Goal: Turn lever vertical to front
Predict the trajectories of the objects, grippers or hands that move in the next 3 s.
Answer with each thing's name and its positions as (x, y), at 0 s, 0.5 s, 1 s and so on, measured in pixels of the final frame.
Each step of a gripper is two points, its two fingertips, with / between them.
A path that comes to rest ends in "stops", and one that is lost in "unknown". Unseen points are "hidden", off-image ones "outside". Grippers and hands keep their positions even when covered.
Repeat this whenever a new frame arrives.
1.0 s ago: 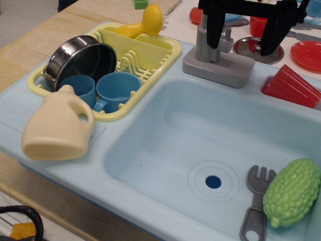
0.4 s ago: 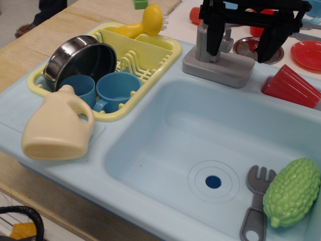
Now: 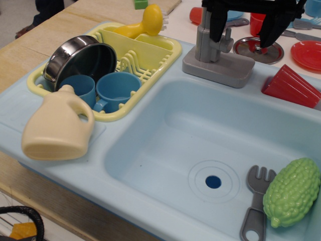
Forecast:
black robot gripper: (216, 42)/(263, 48) (221, 42)/(266, 45) (221, 45)/(250, 48) (221, 49)/(238, 50) (219, 52)/(231, 52) (218, 54)/(230, 53) (218, 55)/(229, 54)

